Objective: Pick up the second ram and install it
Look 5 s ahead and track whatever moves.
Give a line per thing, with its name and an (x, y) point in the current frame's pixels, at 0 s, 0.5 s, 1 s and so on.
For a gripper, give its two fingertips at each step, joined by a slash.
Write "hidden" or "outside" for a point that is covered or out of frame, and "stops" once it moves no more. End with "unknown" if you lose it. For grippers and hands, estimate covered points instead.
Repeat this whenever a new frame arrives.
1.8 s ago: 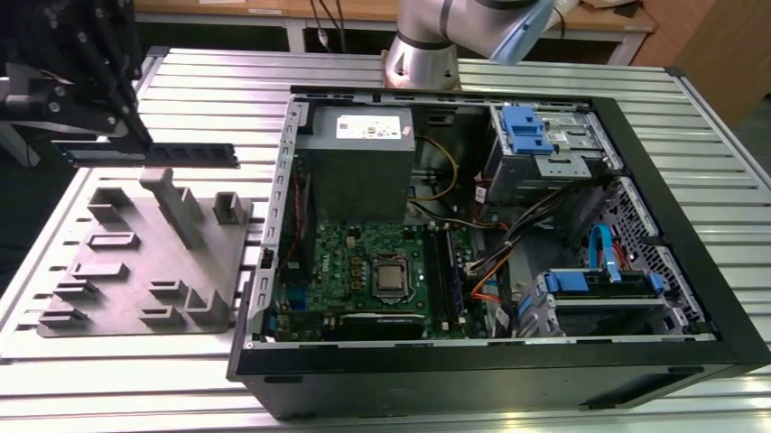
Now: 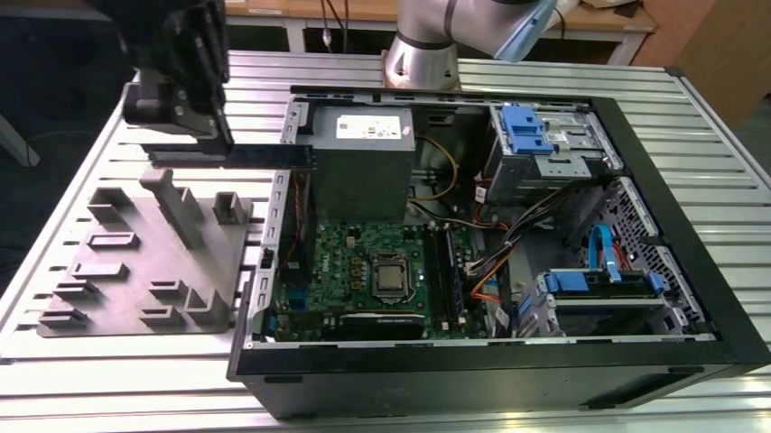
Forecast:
RAM stick: (228, 156) (254, 156) (281, 156) (306, 157) (330, 158) (351, 158) (372, 158) (391, 158) (409, 160) (415, 164) (422, 168)
gripper: (215, 165)/(215, 165) (243, 164)/(243, 164) (269, 164)/(269, 164) (294, 164)/(294, 164) (318, 164)/(318, 164) (341, 164)/(341, 164) (363, 164)/(363, 164) (382, 164)/(382, 164) (399, 164)/(399, 164) (413, 165)/(413, 165) (419, 171)/(419, 171)

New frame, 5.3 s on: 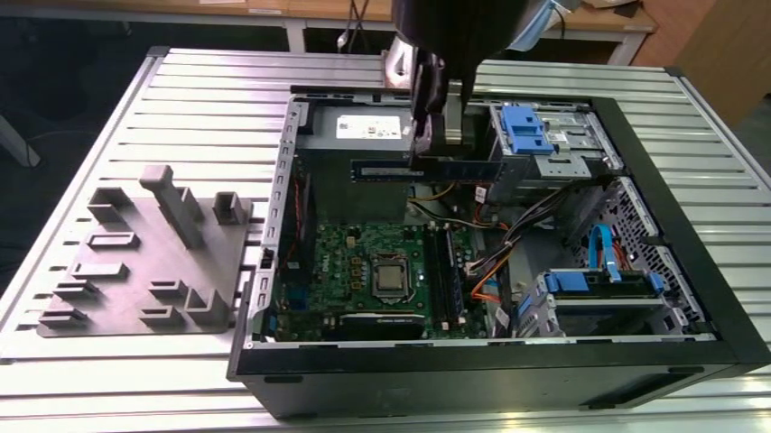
RAM stick: (426, 171) (426, 176) (425, 181) (424, 186) (423, 190) (423, 194) (422, 197) (422, 200) (421, 203) (421, 207) (420, 210)
gripper: (419, 175)/(419, 175) (420, 182)/(420, 182) (419, 187)/(419, 187) (418, 191)/(418, 191) (418, 196)/(418, 196) (418, 199)/(418, 199) (419, 201)/(419, 201) (419, 204)/(419, 204) (419, 207)/(419, 207) (419, 209)/(419, 209) (418, 214)/(418, 214)

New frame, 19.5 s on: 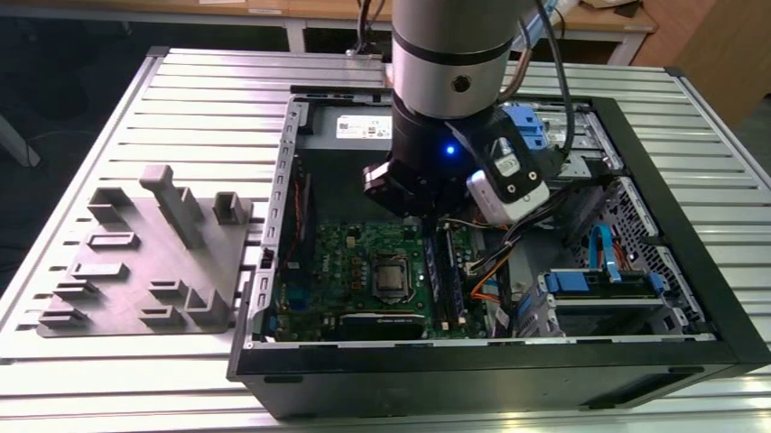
RAM stick: (430, 241) (429, 241) (429, 243) (430, 245) (431, 247) (431, 249) (432, 252) (432, 254) (436, 257) (440, 258) (444, 259)
gripper: (429, 237)/(429, 237) (429, 238)/(429, 238) (429, 239)/(429, 239) (429, 243)/(429, 243) (429, 243)/(429, 243) (433, 244)/(433, 244) (432, 247)/(432, 247) (433, 250)/(433, 250) (438, 251)/(438, 251) (442, 252)/(442, 252) (446, 254)/(446, 254)

